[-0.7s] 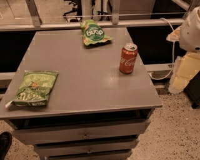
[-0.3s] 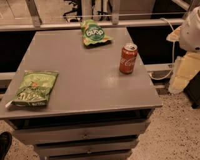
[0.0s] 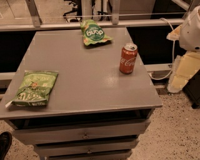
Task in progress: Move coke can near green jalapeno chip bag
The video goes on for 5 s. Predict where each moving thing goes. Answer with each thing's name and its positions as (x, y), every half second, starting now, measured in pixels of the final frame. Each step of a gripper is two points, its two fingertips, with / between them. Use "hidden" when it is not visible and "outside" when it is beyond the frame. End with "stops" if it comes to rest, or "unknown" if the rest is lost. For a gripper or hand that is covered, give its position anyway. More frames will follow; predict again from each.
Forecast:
red Coca-Cola can: (128, 59) (128, 59) (128, 59) (128, 59) (128, 59) (127, 58) (124, 54) (123, 54) (111, 51) (92, 51) (72, 57)
white robot gripper with yellow fingers: (170, 91)/(167, 38) (162, 86)/(165, 39) (149, 81)/(158, 40) (135, 75)/(148, 42) (124, 71)/(137, 45) (117, 63)/(126, 47) (114, 54)/(120, 44) (113, 53)/(119, 44) (101, 51)/(107, 41) (82, 51)/(88, 41) (61, 57)/(68, 46)

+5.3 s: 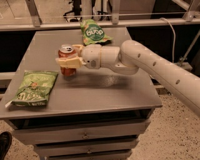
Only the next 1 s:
red Coca-Cola can: (67, 60) (64, 66) (61, 69)
white robot gripper with yellow fingers: (57, 61)/(64, 49) (53, 67)/(60, 55) (50, 69)/(57, 57)

